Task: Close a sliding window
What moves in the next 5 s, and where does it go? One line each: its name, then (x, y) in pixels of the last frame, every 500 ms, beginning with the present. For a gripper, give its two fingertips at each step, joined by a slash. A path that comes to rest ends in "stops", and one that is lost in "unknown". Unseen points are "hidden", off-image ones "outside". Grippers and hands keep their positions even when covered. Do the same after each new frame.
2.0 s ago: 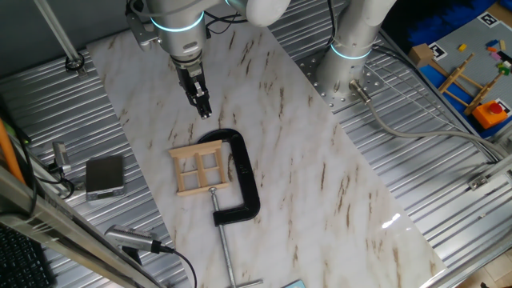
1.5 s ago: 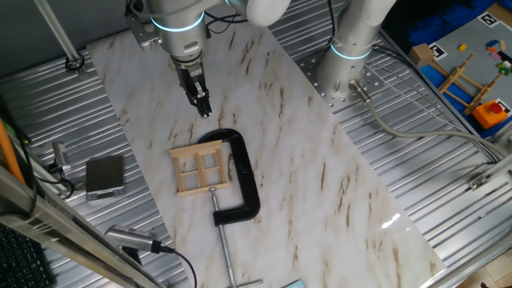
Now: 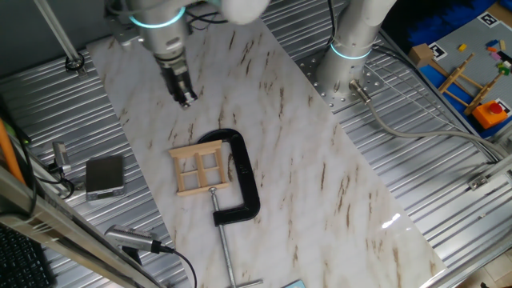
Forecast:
gripper: (184, 108)/(184, 108) (169, 102)/(169, 102) (166, 99)/(166, 99) (163, 100)/(163, 100) (162, 97)/(162, 97) (162, 98)/(162, 98) (163, 99)/(163, 99) (165, 121)/(165, 121) (170, 146)/(170, 146) (175, 152)/(175, 152) (175, 153)/(175, 153)

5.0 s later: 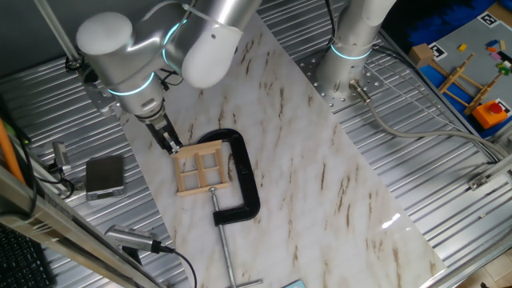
gripper: (175, 153)/(175, 153) (181, 159)/(181, 159) (182, 172)/(182, 172) (184, 184)/(184, 184) (188, 182)/(188, 182) (188, 180)/(188, 178) (191, 176)/(188, 168) (193, 177)/(185, 157) (194, 173)/(184, 153) stops

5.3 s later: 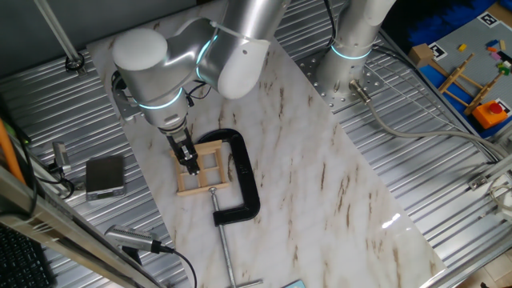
gripper: (195, 173)/(184, 152) (189, 178)/(181, 156) (183, 181)/(177, 157) (184, 179)/(176, 156) (186, 177)/(177, 154) (185, 175)/(179, 157) (187, 181)/(183, 165) (187, 187)/(183, 172) (189, 191)/(185, 175) (191, 191)/(188, 176) (192, 192)/(189, 177)

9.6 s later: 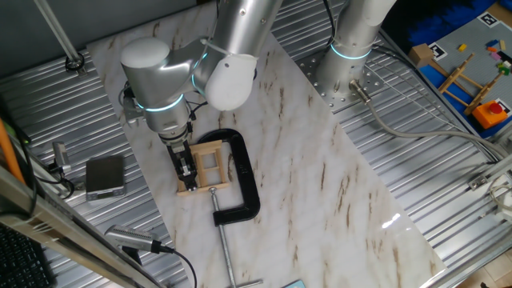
small wooden sliding window sash: (190, 181) (190, 179) (189, 174) (189, 171) (188, 167) stops
gripper: (194, 191)/(189, 177) (194, 188)/(189, 173) (195, 183)/(190, 169) (195, 179)/(190, 166) (196, 175)/(190, 162) (194, 171)/(188, 158) (192, 167)/(186, 154) (187, 161)/(179, 147) (186, 159)/(175, 146) (183, 158)/(177, 148) (180, 150)/(177, 146)

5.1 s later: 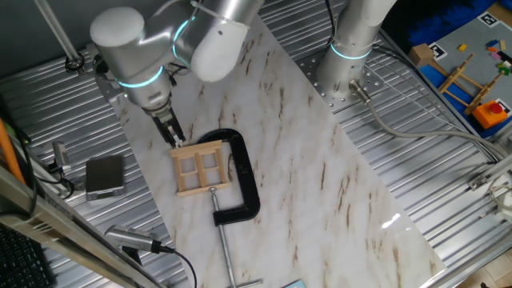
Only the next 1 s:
gripper: (178, 145)/(177, 143) (170, 129)/(170, 129) (170, 126)/(170, 126)

